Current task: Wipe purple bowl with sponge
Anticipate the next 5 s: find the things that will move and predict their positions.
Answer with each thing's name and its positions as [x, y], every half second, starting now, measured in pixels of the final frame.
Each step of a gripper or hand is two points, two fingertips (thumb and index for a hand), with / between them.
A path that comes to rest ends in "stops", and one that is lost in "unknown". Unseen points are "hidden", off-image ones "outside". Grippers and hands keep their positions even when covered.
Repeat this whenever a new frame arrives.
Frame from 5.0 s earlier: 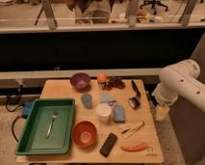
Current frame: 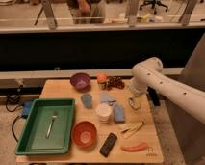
hand on the left: [88, 10]/[86, 13] outside outside outside outside outside [73, 15]/[70, 18] outside outside outside outside
hand on the right: outside outside outside outside [110, 8]/[113, 11] [109, 10]/[110, 14] [111, 9]/[112, 12] [112, 11]/[112, 14] [111, 15]/[112, 18] [111, 19]/[112, 22] [106, 17]/[109, 20]
robot's right gripper: [135, 107]/[125, 89] [134, 109]/[124, 92] [134, 113]/[124, 95] [134, 116]/[124, 99] [134, 118]/[123, 102] [133, 120]/[122, 104] [132, 122]/[121, 106] [131, 120]/[116, 106] [130, 118]/[113, 106] [130, 116]/[112, 107] [128, 116]/[110, 109]

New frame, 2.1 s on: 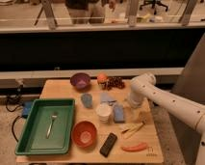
blue sponge: [119, 114] [119, 114] [119, 114] [119, 114] [119, 114] [119, 114] [119, 113] [117, 110] [116, 107] [115, 104] [113, 101]
hand on the right: [110, 8]/[113, 11] [109, 11]/[109, 14] [112, 8]/[112, 11] [111, 12]/[112, 15] [111, 16]/[112, 19] [110, 19]/[112, 22] [106, 17]/[109, 20] outside outside outside outside
robot's right gripper: [134, 119]/[123, 102] [133, 120]/[122, 104] [132, 121]/[120, 105] [131, 120]/[115, 106] [130, 117]/[112, 106] [129, 115]/[111, 107] [128, 116]/[110, 109] [123, 115]/[112, 111] [119, 113]/[118, 113] [119, 113]/[118, 112] [121, 111]/[120, 110]

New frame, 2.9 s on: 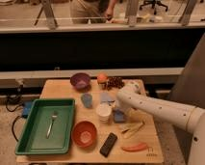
blue sponge: [119, 114] [117, 111] [116, 108] [115, 105] [113, 102] [112, 99] [111, 96] [109, 93] [108, 90] [107, 87] [105, 84]
robot's right gripper: [128, 116]/[110, 109] [125, 115]/[111, 111] [120, 113]/[117, 113] [119, 113]/[118, 112] [121, 112]/[120, 111] [122, 108]/[121, 107] [122, 99]/[120, 98] [114, 94]/[113, 94] [111, 91]/[109, 90] [108, 87]/[107, 86] [104, 83]/[103, 82]

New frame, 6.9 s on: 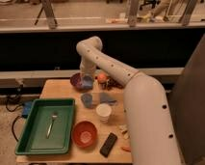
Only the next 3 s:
blue sponge: [87, 82] [85, 83] [84, 84] [84, 83] [82, 78] [81, 75] [82, 74]
robot's right gripper: [88, 81]/[86, 81] [86, 81]/[85, 81] [85, 83]/[84, 82] [85, 82]/[84, 82] [85, 75]/[84, 75] [85, 72]/[84, 71] [87, 71]/[86, 70]

